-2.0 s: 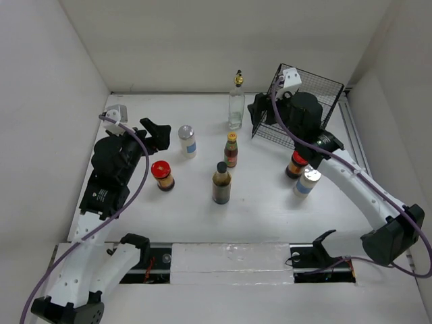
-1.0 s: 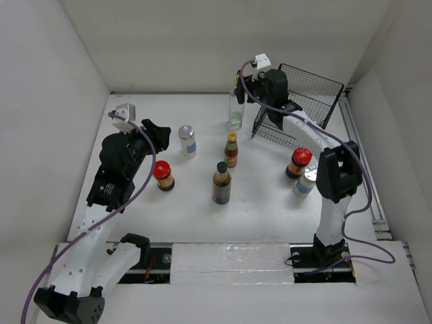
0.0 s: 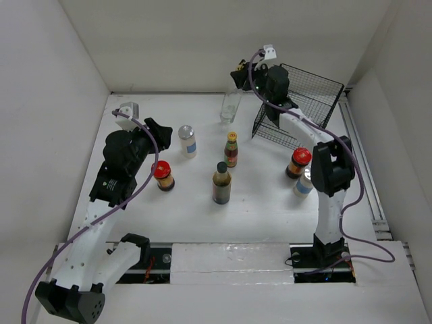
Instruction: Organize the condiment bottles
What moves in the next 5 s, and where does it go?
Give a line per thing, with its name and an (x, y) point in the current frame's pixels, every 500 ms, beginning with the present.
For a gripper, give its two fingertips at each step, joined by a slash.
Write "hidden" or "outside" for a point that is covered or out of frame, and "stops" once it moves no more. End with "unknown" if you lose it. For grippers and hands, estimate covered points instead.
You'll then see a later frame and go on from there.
clear glass bottle with gold spout: (233, 98) (277, 44) (301, 41) (300, 55) (293, 72) (288, 85) stops
amber bottle with black cap: (221, 184) (221, 184) (221, 184) (221, 184) (221, 184) (221, 184) (221, 184) (221, 184) (221, 184) (223, 180) (233, 154)
robot's right gripper: (232, 72)/(239, 70) (289, 2)/(298, 2) outside (314, 7)/(323, 10) (303, 26)/(312, 28) (289, 56)/(297, 59) (284, 54)/(305, 59) (267, 80)/(274, 76) (223, 179)/(233, 157) (209, 170)/(217, 158) (216, 154)/(221, 147)

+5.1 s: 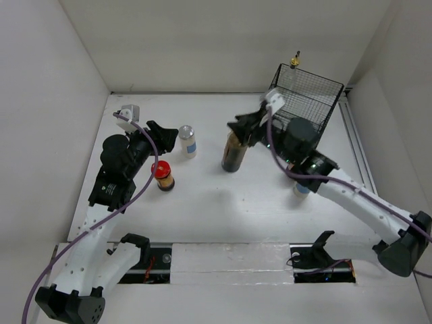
amber bottle with black cap: (236, 148) (305, 74) (324, 76) (327, 77) (321, 93) (317, 102) stops
small sauce bottle with yellow cap: hidden (231, 151) (231, 151) (231, 151) (231, 151) (231, 151) (231, 151) (231, 151) (251, 132) (283, 99) (285, 94)
robot's right gripper: (229, 121)/(236, 115) (318, 23)/(329, 23) (335, 37)/(344, 39) (340, 36)/(349, 37) (327, 67)/(335, 69) (318, 74)/(337, 78) (252, 93)/(270, 82) (222, 147)/(234, 135) (232, 131)/(239, 126) (282, 81)/(291, 79) (286, 71)/(295, 71)

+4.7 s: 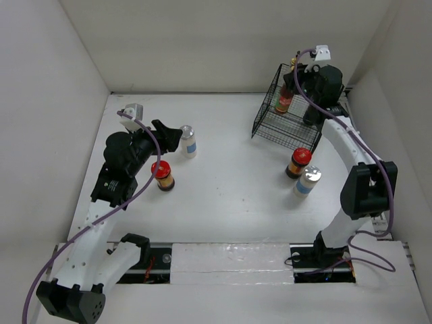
small sauce bottle with yellow cap: (286, 96) (284, 92) (280, 102) (277, 108) stops
dark jar with red lid: (163, 176) (163, 176) (163, 176) (163, 176) (163, 176) (163, 176) (163, 176) (209, 138) (275, 92) (305, 105) (304, 97)
robot's left gripper: (163, 131)/(180, 130) (164, 131)/(181, 130) (164, 131)/(181, 130) (164, 131)/(181, 130) (159, 131)/(175, 128) (127, 135)/(145, 124) (130, 134)/(148, 125) (130, 134)/(148, 125) (136, 133)/(154, 125) stops
robot's right gripper: (285, 75)/(294, 74) (285, 71)/(294, 71) (274, 89)/(282, 88) (270, 93)/(288, 92) (240, 95)/(253, 87) (168, 188)/(173, 168) (156, 180)/(163, 161) (165, 181)/(172, 166) (268, 86)/(287, 81) (300, 92)/(319, 93) (300, 83)/(318, 83)

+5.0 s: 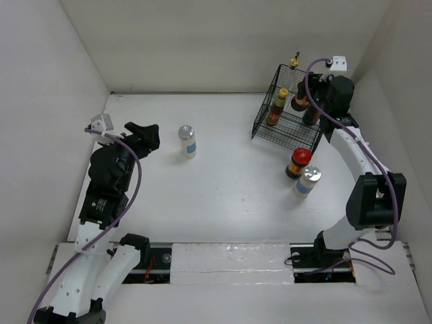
dark jar with red lid: (304, 97) (295, 109) (292, 115) stops
dark jar with red lid: (298, 163) (298, 163) (298, 163) (298, 163) (298, 163) (298, 163) (298, 162) (296, 153) (314, 117) (324, 100) (321, 107)
robot's right gripper: (300, 83)/(318, 83) (290, 97)/(307, 97) (287, 105)/(303, 106) (289, 96)/(310, 99) (293, 116)/(318, 119) (296, 154)/(321, 158) (289, 157)/(310, 160) (287, 145)/(305, 146) (314, 94)/(333, 99) (322, 92)/(341, 97) (317, 98)/(335, 103)

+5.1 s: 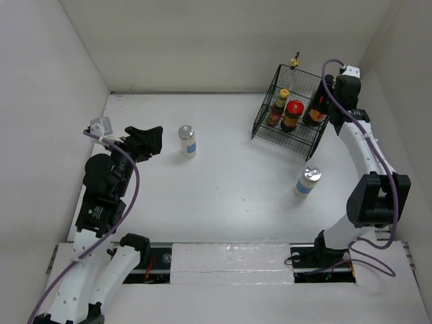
dark jar with red lid: (320, 109) (312, 120) (310, 123) (310, 123) (310, 123) (310, 123) (310, 123) (310, 123) (310, 123) (310, 123) hidden
white shaker with blue label: (307, 182) (307, 182) (307, 182) (307, 182) (306, 182) (305, 182) (289, 156) (274, 119) (274, 113) (273, 119) (272, 119)
robot's right gripper: (316, 101)/(333, 105) (306, 112)/(323, 116) (305, 107)/(325, 112) (298, 132)/(323, 137) (298, 168)/(323, 175) (302, 171)/(318, 176) (280, 118)/(296, 121) (266, 101)/(281, 103) (274, 102)/(289, 104) (264, 111)/(284, 112) (249, 105)/(272, 102)

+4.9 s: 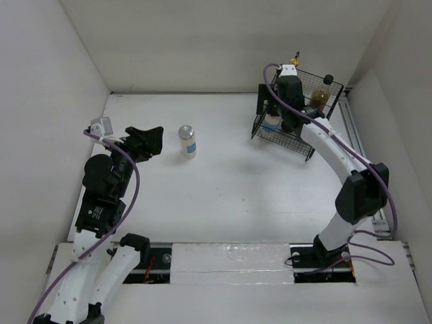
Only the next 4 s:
white shaker with blue label: (188, 142) (188, 142) (188, 142) (213, 146) (297, 122) (306, 126) (299, 135) stops
robot's left gripper: (142, 132)/(161, 126) (136, 133)/(156, 126) (139, 133)/(158, 126) (141, 132)/(160, 126) (146, 132)/(165, 126) (149, 132)/(168, 126) (153, 133)/(173, 127) (157, 136)/(180, 129) (158, 135)/(181, 129)
robot's right gripper: (258, 105)/(281, 105) (189, 155)/(203, 141) (176, 141)/(190, 128) (205, 138)/(217, 129) (300, 108)/(317, 110) (306, 111)/(321, 115) (298, 121)/(312, 125) (289, 121)/(311, 127) (266, 120)/(288, 117)

